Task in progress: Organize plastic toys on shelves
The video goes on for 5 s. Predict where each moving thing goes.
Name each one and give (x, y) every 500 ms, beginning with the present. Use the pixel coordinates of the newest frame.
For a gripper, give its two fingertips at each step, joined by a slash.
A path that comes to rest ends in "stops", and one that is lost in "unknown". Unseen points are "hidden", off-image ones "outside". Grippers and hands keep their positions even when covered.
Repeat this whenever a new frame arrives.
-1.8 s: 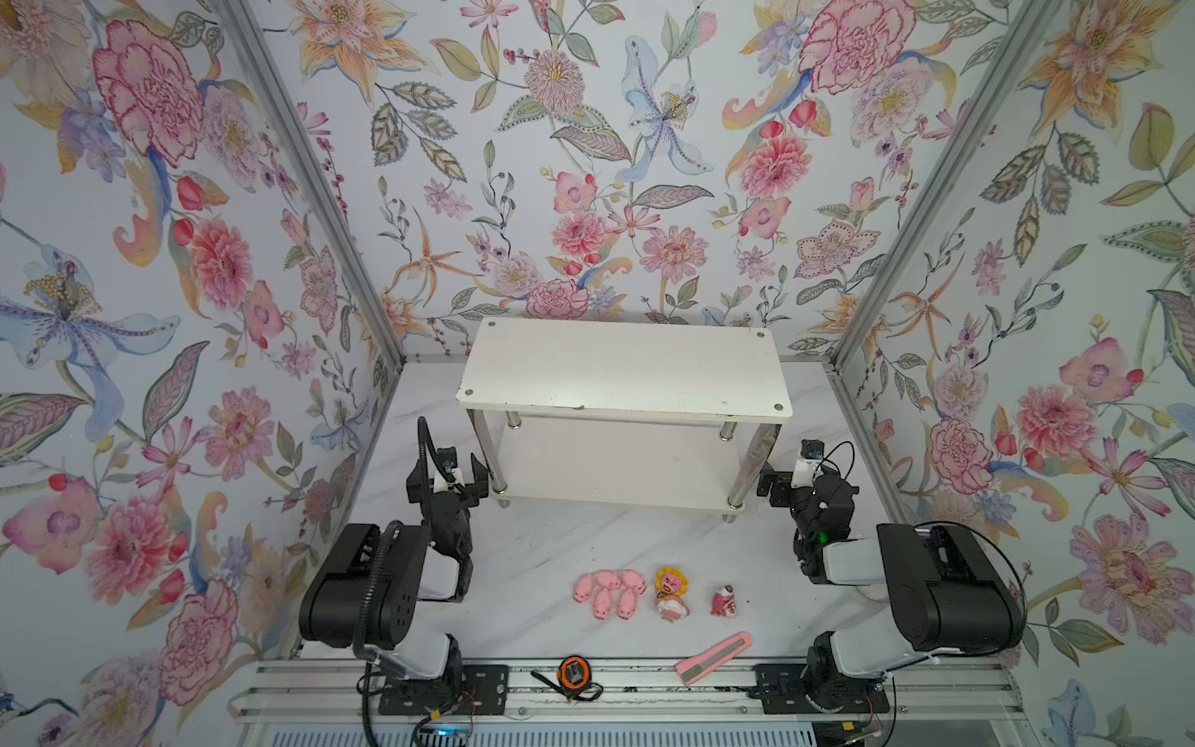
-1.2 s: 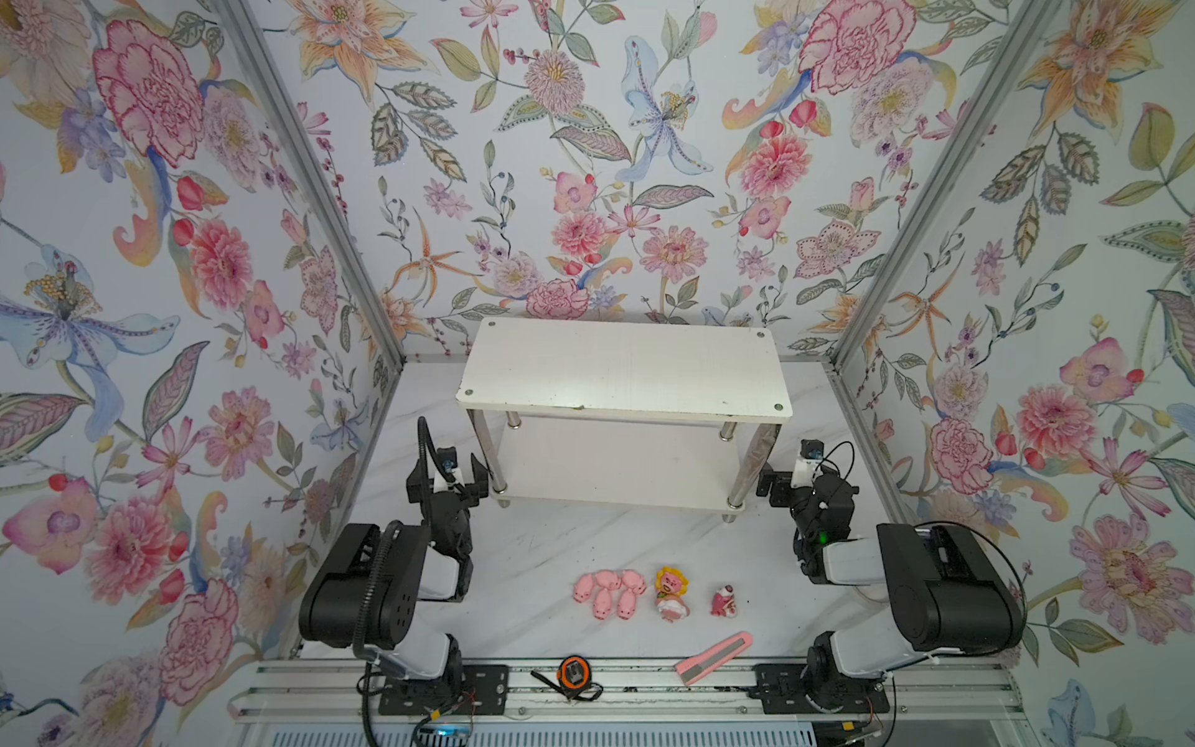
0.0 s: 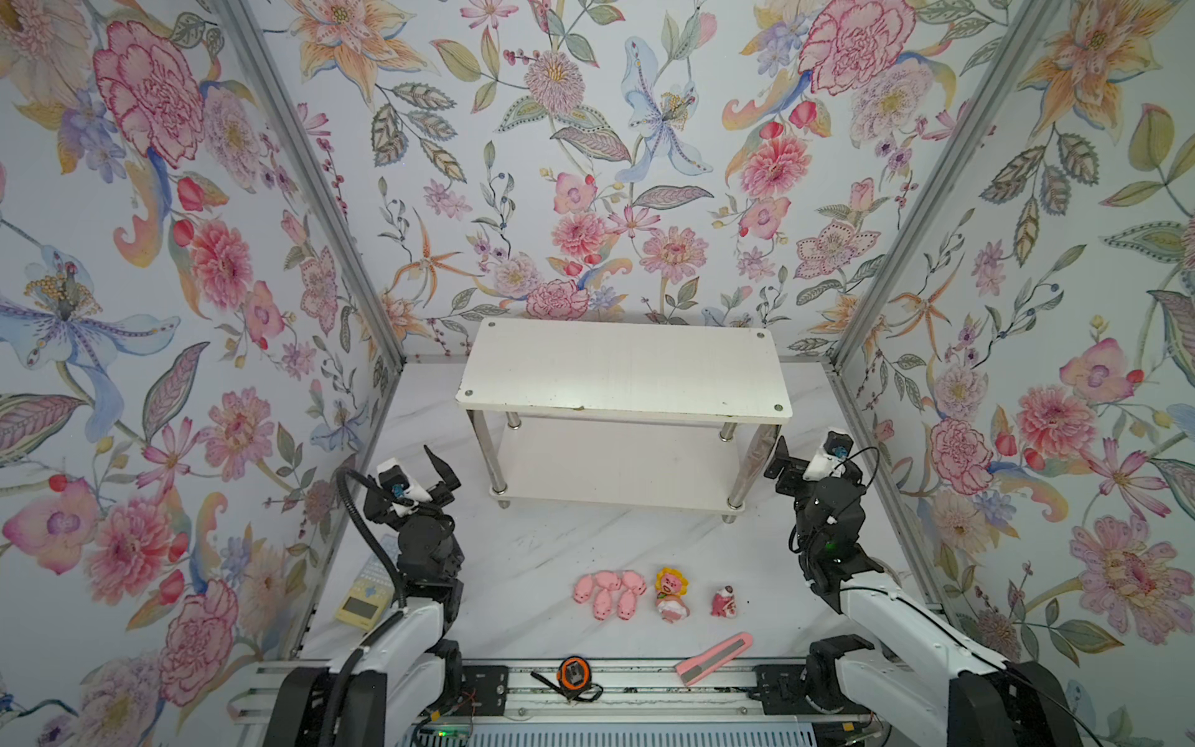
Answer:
white two-tier shelf: (624, 411) (624, 411) (630, 402) (636, 392) (639, 381) (638, 378) (637, 375) (637, 375) (637, 375) (632, 372) (621, 367)
robot's left gripper: (375, 474)/(426, 448) (386, 480)/(437, 456) (437, 465)/(469, 459) (462, 434)/(490, 431) (486, 400)/(512, 398) (500, 378)/(526, 376) (493, 387)/(521, 385) (478, 439)/(518, 439) (502, 441)/(551, 447) (505, 407)/(554, 410) (491, 383)/(541, 381)
robot's right gripper: (782, 439)/(833, 451) (760, 480)/(807, 490) (739, 493)/(757, 493) (736, 463)/(744, 463) (738, 422)/(745, 423) (726, 414)/(732, 415) (717, 428)/(728, 428) (747, 433)/(776, 436) (754, 390)/(779, 389) (753, 382)/(762, 381) (736, 401)/(741, 400)

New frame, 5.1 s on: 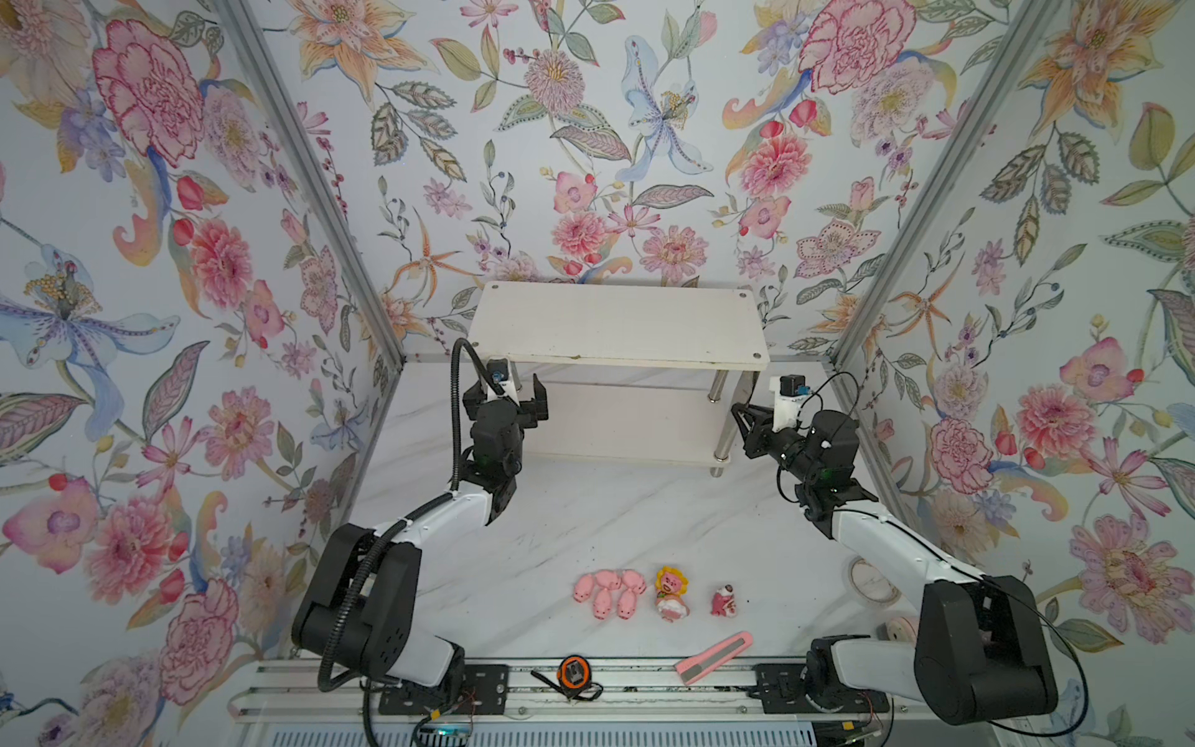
round white and pink toy: (672, 609) (672, 609) (672, 609) (672, 609) (672, 609) (672, 609) hidden hidden hidden hidden (611, 534)
robot's left gripper: (486, 380)/(535, 377) (474, 391)/(525, 386) (462, 407)/(513, 401) (468, 426)/(517, 422) (497, 445)/(542, 445) (502, 447)/(546, 448) (515, 440)/(558, 442) stops
robot's right gripper: (732, 408)/(738, 406) (741, 402)/(747, 402) (733, 412)/(759, 412) (676, 494)/(699, 483) (625, 588)/(635, 572) (638, 589)/(654, 572) (662, 612)/(684, 597) (666, 621)/(683, 610) (651, 608)/(660, 602) (642, 581)/(650, 575) (609, 540)/(616, 534)

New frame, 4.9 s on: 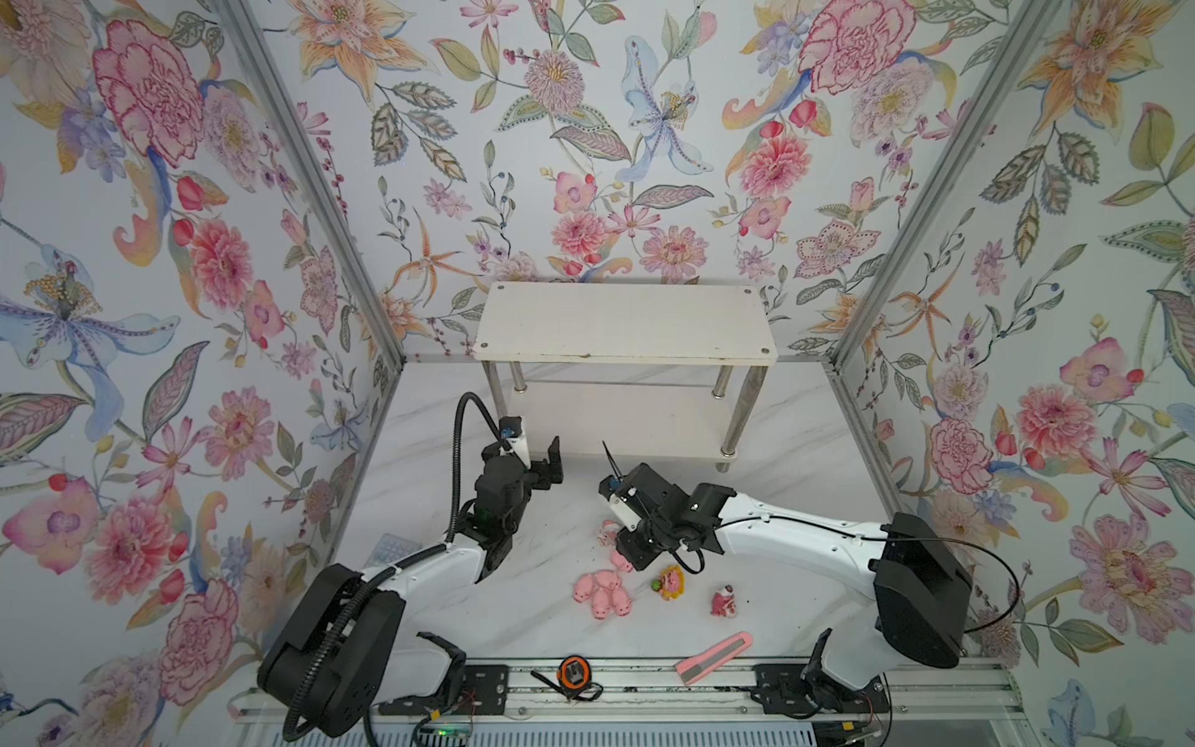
round white and pink toy: (614, 538) (602, 522) hidden hidden hidden (569, 479) (548, 438) stops
robot's left gripper: (513, 438)/(558, 439) (498, 457)/(543, 457) (498, 463)/(543, 463) (496, 470)/(542, 471) (475, 467)/(523, 464) (469, 468)/(518, 464) stops
robot's right gripper: (620, 550)/(627, 544) (604, 534)/(610, 528) (596, 527)/(609, 514) (592, 525)/(614, 503) (589, 526)/(598, 515) (561, 483)/(567, 469) (543, 443)/(549, 429) (544, 440)/(550, 427) (544, 443)/(551, 430) (542, 444)/(553, 421) (542, 442)/(556, 416)

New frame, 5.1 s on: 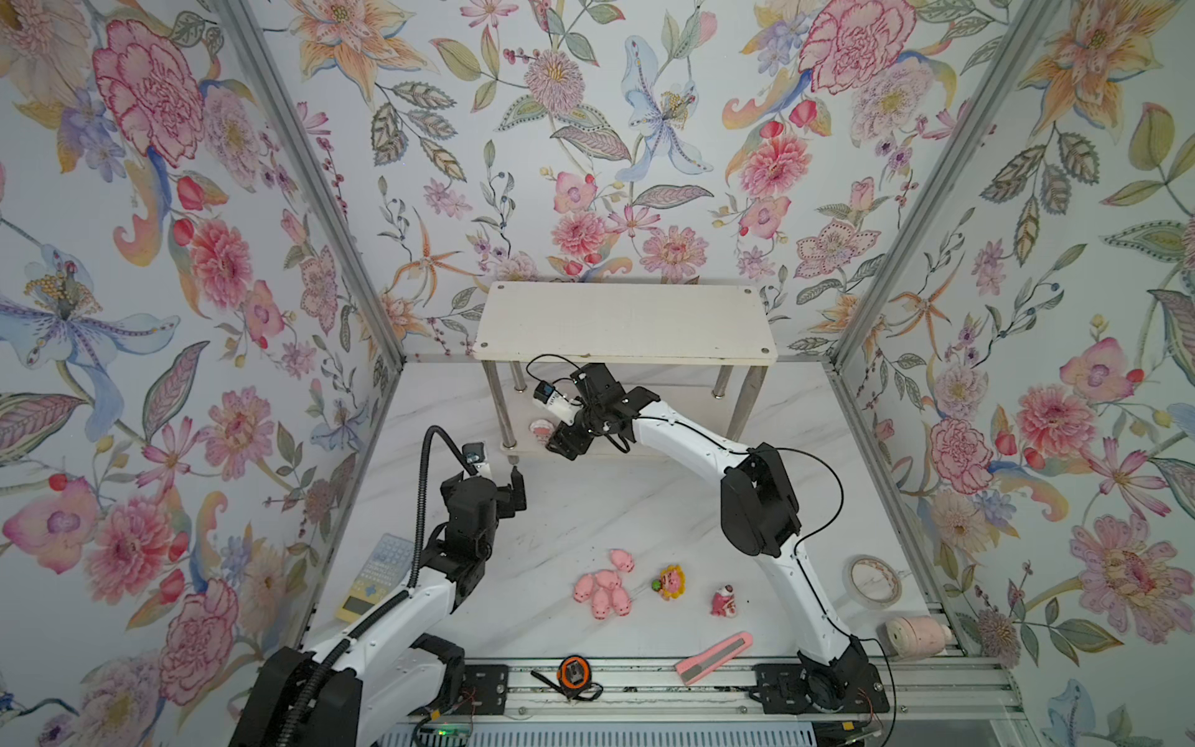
yellow and pink flower toy: (668, 583) (668, 583) (668, 583) hidden (663, 575) (632, 512) (615, 506) stops
robot's left gripper: (466, 474)/(514, 469) (485, 471)/(531, 471) (511, 467)/(555, 471) (511, 463)/(557, 467) (508, 462)/(555, 465) (503, 455)/(551, 459) (490, 457)/(540, 459) (497, 464)/(545, 468) (537, 478)/(578, 490) (533, 472)/(577, 483) (524, 470)/(570, 480)
robot's right gripper: (547, 446)/(563, 421) (597, 478)/(621, 454) (655, 574)/(685, 555) (659, 595)/(685, 584) (658, 583)/(670, 576) (630, 516)/(638, 504) (607, 522)/(613, 507) (606, 522)/(620, 497) (644, 509)/(659, 501) (612, 523)/(629, 516) (602, 514)/(613, 508)

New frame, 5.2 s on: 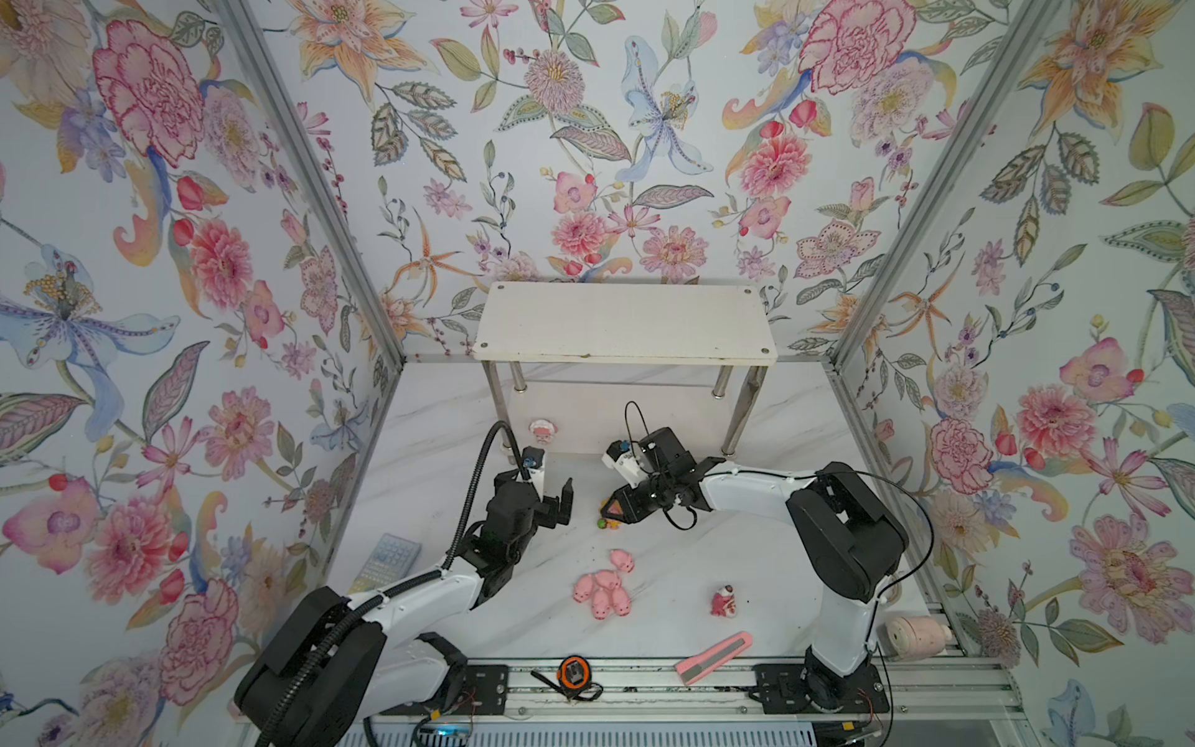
yellow and pink flower toy: (611, 514) (604, 465) (605, 442) (600, 437) (597, 434) (599, 432) (604, 429) stops
robot's left gripper: (524, 470)/(570, 481) (509, 465)/(557, 474) (458, 472)/(510, 467) stops
robot's right gripper: (603, 514)/(612, 509) (595, 465)/(602, 456) (600, 444)/(606, 435) (595, 440)/(601, 431) (592, 437)/(597, 427) (592, 436)/(598, 427) (598, 431)/(604, 422) (599, 430)/(605, 420) (594, 433)/(608, 414) (598, 436)/(615, 418) (608, 439)/(621, 428)

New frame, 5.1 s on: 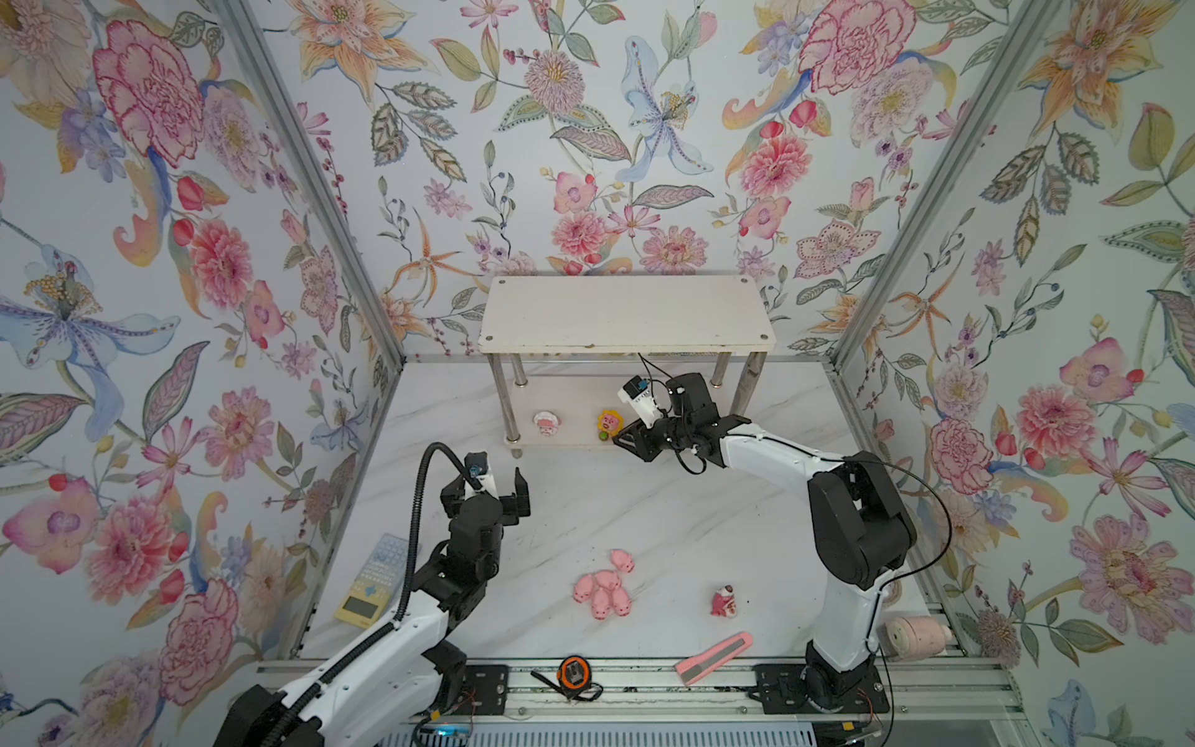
robot's right gripper: (614, 439)/(619, 435) (615, 441)/(615, 441) (616, 435)/(616, 435) (619, 424)/(619, 424) (626, 431)/(626, 431) (621, 404)/(622, 404) (614, 414)/(614, 414) (615, 424)/(615, 424) (620, 429)/(620, 429) (622, 446)/(622, 445) (612, 443)/(612, 443)

